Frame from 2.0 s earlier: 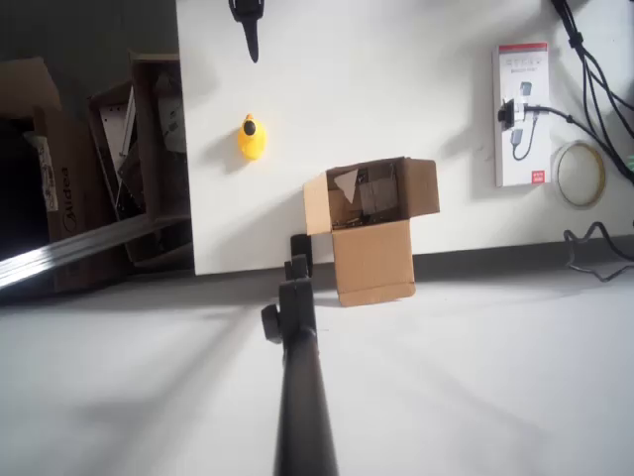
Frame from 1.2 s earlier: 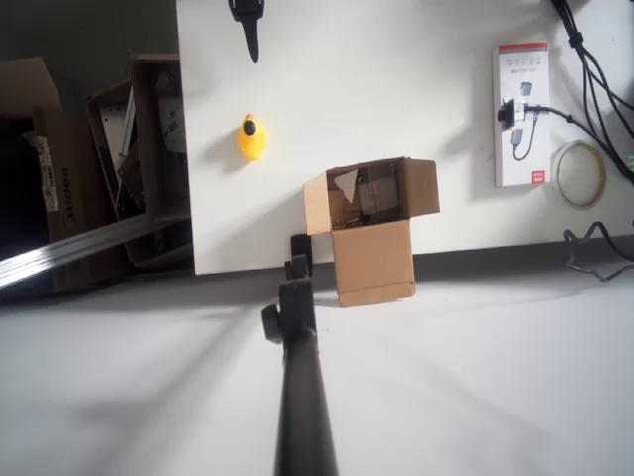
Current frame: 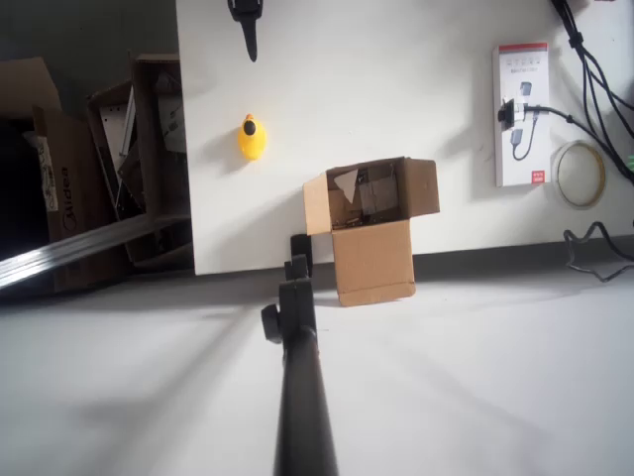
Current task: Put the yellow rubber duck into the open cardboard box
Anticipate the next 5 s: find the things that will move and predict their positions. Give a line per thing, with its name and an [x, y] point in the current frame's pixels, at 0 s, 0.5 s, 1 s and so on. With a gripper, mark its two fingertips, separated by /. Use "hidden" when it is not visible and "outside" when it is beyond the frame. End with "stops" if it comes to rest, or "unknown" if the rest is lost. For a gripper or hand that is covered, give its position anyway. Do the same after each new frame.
black robot gripper: [254, 60]/[254, 59] [245, 55]/[245, 53] [238, 67]/[239, 65] [241, 98]/[241, 95] [250, 135]/[248, 124] [253, 139]/[251, 125] [254, 141]/[252, 127] [254, 140]/[252, 129] [250, 141]/[250, 134] [246, 138]/[247, 133] [257, 138]/[257, 133]

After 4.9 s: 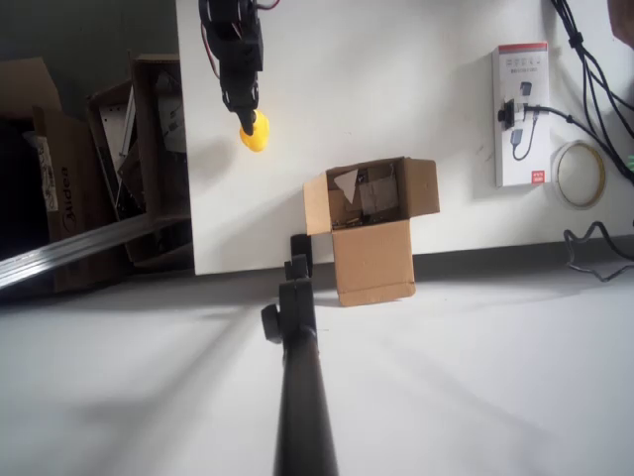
yellow rubber duck: [254, 129] [287, 143] [325, 171] [349, 178] [358, 177] [348, 192] [342, 192] stops
black robot gripper: [250, 135]/[251, 131] [284, 149]/[284, 144] [324, 177]/[323, 172] [348, 182]/[346, 178] [357, 182]/[355, 178] [362, 191]/[354, 176] [333, 160]/[332, 157] [279, 85]/[279, 83] [241, 5]/[241, 4] [240, 21]/[240, 20] [239, 37]/[239, 35]

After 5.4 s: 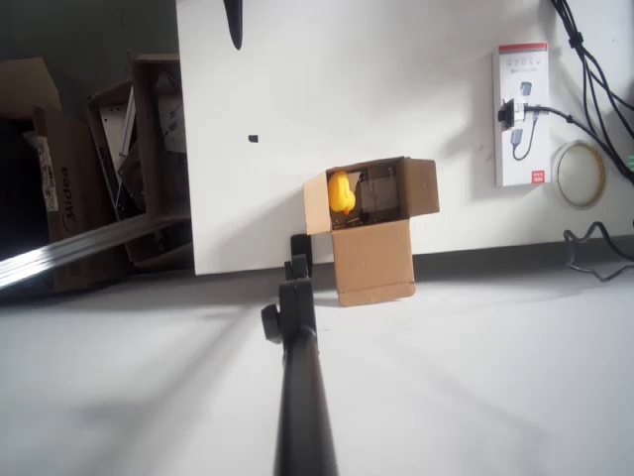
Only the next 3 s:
black robot gripper: [239, 50]/[239, 48] [249, 57]/[249, 55] [251, 57]/[251, 55] [254, 57]/[254, 55] stops

